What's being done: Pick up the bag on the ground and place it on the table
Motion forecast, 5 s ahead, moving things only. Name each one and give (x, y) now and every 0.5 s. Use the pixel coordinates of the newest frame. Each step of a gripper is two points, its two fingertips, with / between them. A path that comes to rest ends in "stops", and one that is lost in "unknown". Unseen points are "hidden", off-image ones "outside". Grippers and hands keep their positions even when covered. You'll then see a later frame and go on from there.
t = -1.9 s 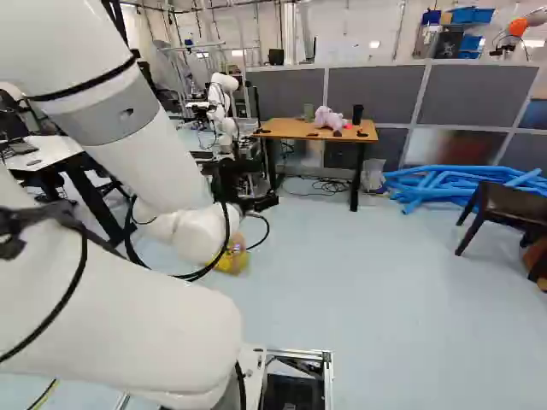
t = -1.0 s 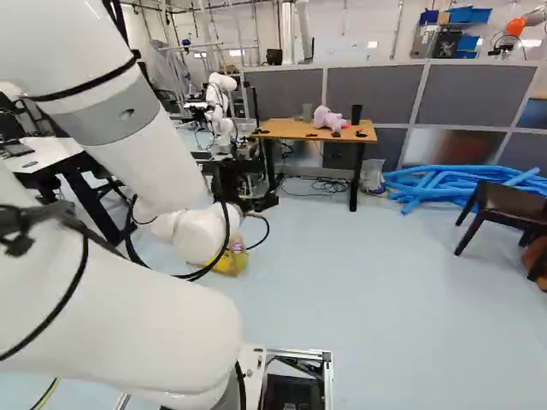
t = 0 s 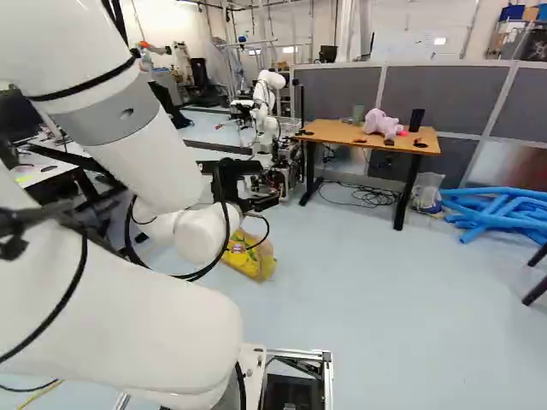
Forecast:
yellow and tan tote bag: (249, 255) (259, 258) (260, 266) (259, 278) (258, 284) stops
black two-finger gripper: (205, 248)/(229, 243) (205, 248)/(229, 243) (205, 248)/(229, 243) (205, 248)/(229, 243) (207, 246)/(230, 241) (211, 242)/(233, 237) (215, 241)/(236, 237) (219, 241)/(239, 238) (222, 243)/(241, 239) (226, 245)/(244, 241) (229, 246)/(246, 242)

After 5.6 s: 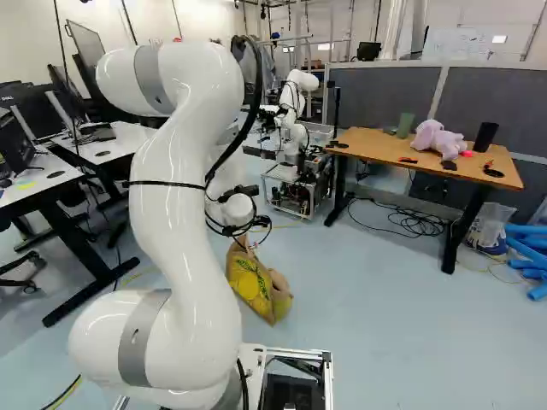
black two-finger gripper: (232, 247)/(249, 243) (236, 249)/(251, 245) (238, 254)/(253, 249) (240, 257)/(255, 253) (242, 261)/(256, 256) (243, 264)/(257, 259) (245, 267)/(258, 263) (247, 272)/(260, 266) (247, 276)/(261, 271) (249, 281)/(262, 276) (252, 284)/(262, 280)

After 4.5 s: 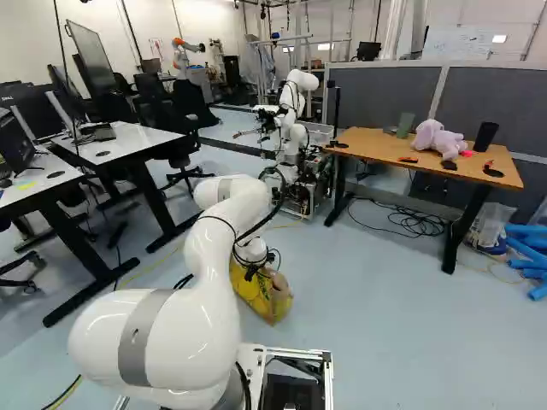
yellow and tan tote bag: (259, 287) (260, 288) (262, 290) (262, 286) (262, 281) (264, 277) (265, 272) (267, 266) (270, 260) stops
black two-finger gripper: (249, 281)/(262, 276) (252, 284)/(262, 280) (257, 283)/(261, 281) (258, 278)/(261, 277) (258, 274)/(262, 273) (259, 269)/(262, 268) (260, 263)/(263, 262) (262, 256)/(265, 255) (264, 251)/(268, 250) (267, 248)/(270, 247) (268, 247)/(272, 246)

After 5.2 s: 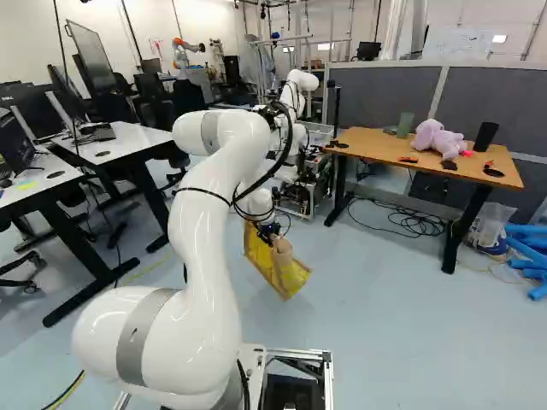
yellow and tan tote bag: (273, 260) (273, 263) (272, 266) (271, 263) (269, 261) (268, 259) (267, 256) (266, 254) (264, 252) (261, 249) (257, 243)
black two-finger gripper: (269, 246)/(273, 245) (268, 246)/(271, 245) (265, 245)/(268, 244) (263, 242)/(266, 241) (261, 239)/(264, 238) (259, 235)/(262, 235) (256, 232)/(260, 231) (254, 228)/(258, 227) (250, 222)/(254, 221) (245, 216)/(249, 215) (239, 208)/(244, 207)

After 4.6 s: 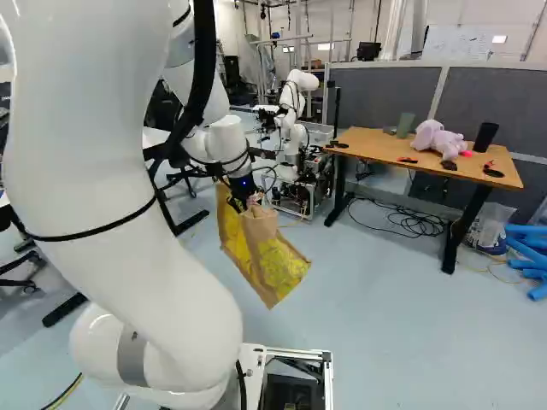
yellow and tan tote bag: (260, 248) (256, 242) (253, 234) (251, 220) (249, 207) (249, 196) (248, 186) (248, 181) stops
black two-finger gripper: (244, 214)/(248, 214) (238, 206)/(243, 205) (233, 195)/(238, 194) (231, 180)/(236, 179) (230, 164)/(235, 164) (229, 151)/(234, 150) (228, 137)/(234, 136) (227, 132)/(233, 131) stops

